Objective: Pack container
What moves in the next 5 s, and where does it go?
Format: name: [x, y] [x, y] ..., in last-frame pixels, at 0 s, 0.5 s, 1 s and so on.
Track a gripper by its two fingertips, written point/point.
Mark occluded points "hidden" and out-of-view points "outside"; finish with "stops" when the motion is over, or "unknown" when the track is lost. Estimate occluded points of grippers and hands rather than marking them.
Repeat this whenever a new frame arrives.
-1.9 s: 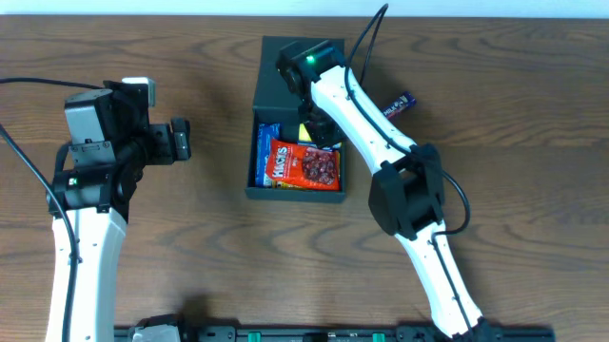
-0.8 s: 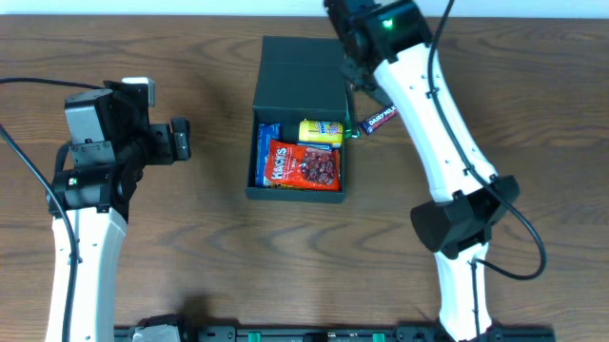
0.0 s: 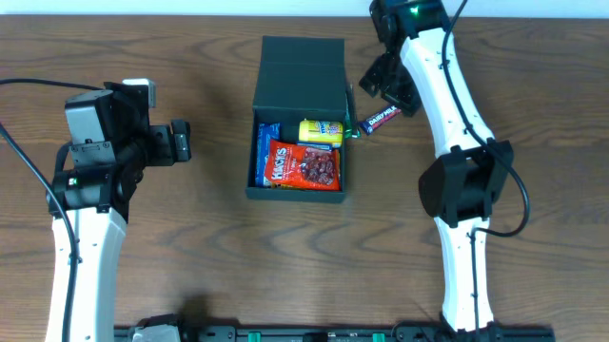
right gripper: [365, 85]/[404, 113] [337, 110]/[364, 119] [293, 147]/[301, 148] [293, 166]/[299, 168] [296, 163]/[303, 166] [323, 139]/[333, 149] [350, 116]/[363, 132] [372, 98]/[388, 119] [375, 101]/[389, 121] [377, 103]/[389, 120] [380, 105]/[387, 119]

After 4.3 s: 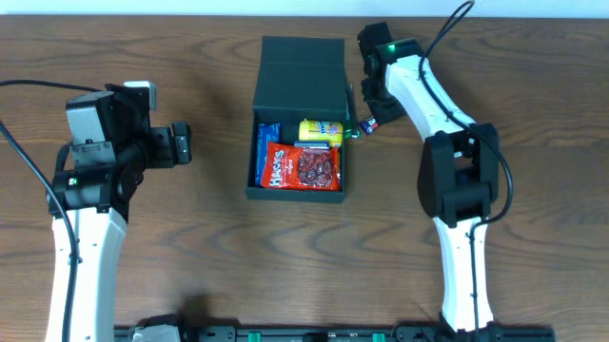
purple Dairy Milk bar: [388, 113] [387, 112] [388, 111] [390, 108] [363, 66] [272, 115] [265, 154] [259, 151] stops
right gripper: [376, 102]/[389, 121] [379, 104]/[388, 119] [381, 104]/[390, 117] [383, 103]/[394, 115] [356, 66]/[371, 68] [265, 116]/[280, 115] [257, 151]/[273, 152] [249, 155]/[270, 157] [288, 116]/[310, 119] [323, 100]/[345, 103] [342, 94]/[364, 97]

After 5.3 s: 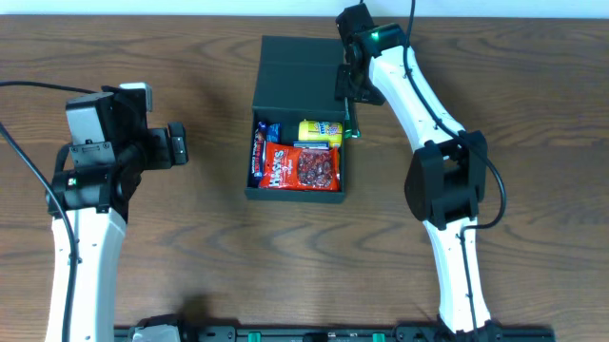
dark green box with hinged lid: [298, 120] [298, 121] [299, 123] [299, 123] [284, 127] [278, 128] stops
red Hacks candy bag: [300, 167] [299, 168] [298, 171] [298, 171] [289, 175] stops
purple Dairy Milk bar: [259, 150] [259, 150] [258, 151] [258, 151] [246, 160] [241, 164] stops
yellow candy bottle: [321, 132] [321, 133] [321, 136] [321, 136] [306, 137] [300, 137] stops
right gripper: [341, 99]/[362, 101] [340, 99]/[362, 101] [344, 100]/[364, 102] [360, 107]/[380, 108] [330, 123]/[351, 123] [324, 120]/[346, 119] [331, 112]/[354, 110] [340, 110]/[363, 108] [341, 116]/[363, 114] [345, 117]/[363, 115] [351, 108]/[366, 107]

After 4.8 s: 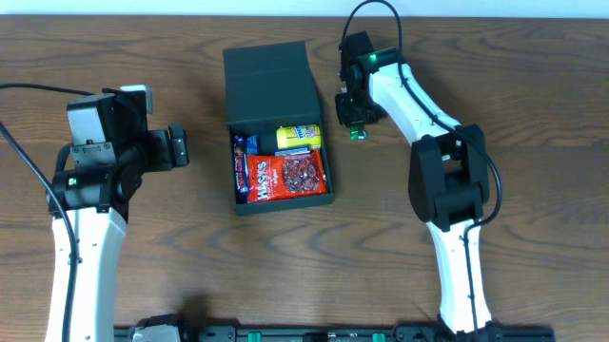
green wrapped bar: [357, 112] [361, 92] [306, 103] [263, 155] [257, 161] stops
left gripper: [183, 129]/[186, 160] [183, 129]/[186, 160] [183, 129]/[186, 160] [183, 129]/[186, 160] [183, 129]/[186, 160] [184, 130]/[186, 158] [188, 131]/[188, 151] [195, 139]/[195, 143] [204, 130]/[204, 134] [211, 122]/[210, 125] [220, 112]/[219, 115]
right gripper: [349, 117]/[364, 116] [353, 95]/[368, 94] [298, 106]/[314, 105] [254, 160]/[270, 158] [248, 166]/[265, 165] [250, 163]/[268, 161] [282, 120]/[304, 119] [335, 86]/[357, 86] [341, 106]/[350, 107] [340, 101]/[344, 104] [333, 98]/[336, 102]

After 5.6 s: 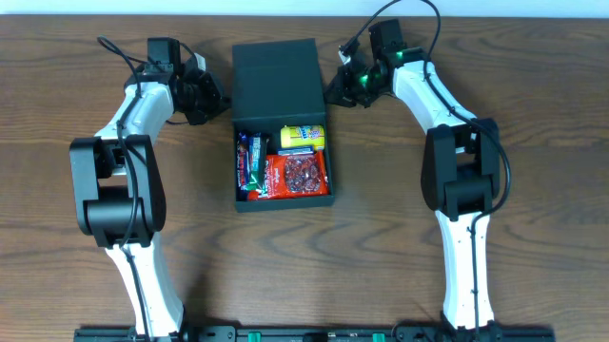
dark green box with hinged lid: [281, 126] [279, 115] [280, 102] [282, 106] [282, 130] [283, 158] stops
left gripper: [231, 100]/[230, 104] [230, 89]/[229, 93] [232, 66]/[232, 71] [234, 53]/[234, 58] [230, 58]/[230, 63] [225, 71]/[225, 76] [221, 78]/[221, 82] [219, 99]/[219, 104] [223, 169]/[217, 185] [232, 254]/[208, 307] [232, 259]/[209, 311]
right gripper: [325, 95]/[327, 100] [323, 81]/[324, 86] [322, 62]/[322, 67] [321, 51]/[321, 55] [317, 55]/[317, 60] [318, 70]/[319, 74] [346, 87]/[347, 92] [382, 107]/[384, 112] [397, 169]/[404, 182] [392, 261]/[417, 303] [392, 266]/[417, 308]

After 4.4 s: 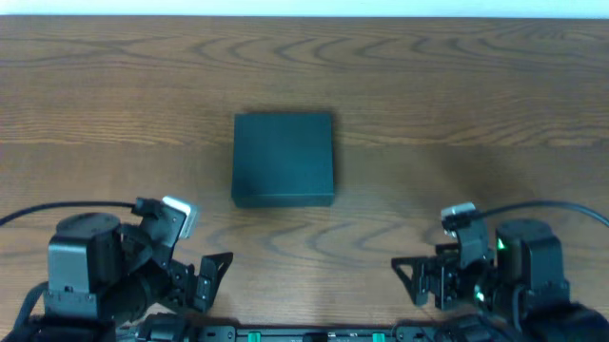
left gripper: [232, 254]/[207, 306] [232, 258]/[209, 310] [219, 259]/[199, 319] [202, 243]/[200, 295] [210, 228]/[212, 275] [215, 223]/[216, 269] stops
right gripper: [392, 260]/[417, 302] [392, 265]/[417, 307] [392, 267]/[417, 309] [392, 267]/[417, 309] [392, 267]/[417, 309] [392, 267]/[417, 309] [392, 267]/[417, 309] [396, 260]/[415, 304] [401, 254]/[414, 299] [393, 254]/[404, 296] [393, 254]/[404, 296]

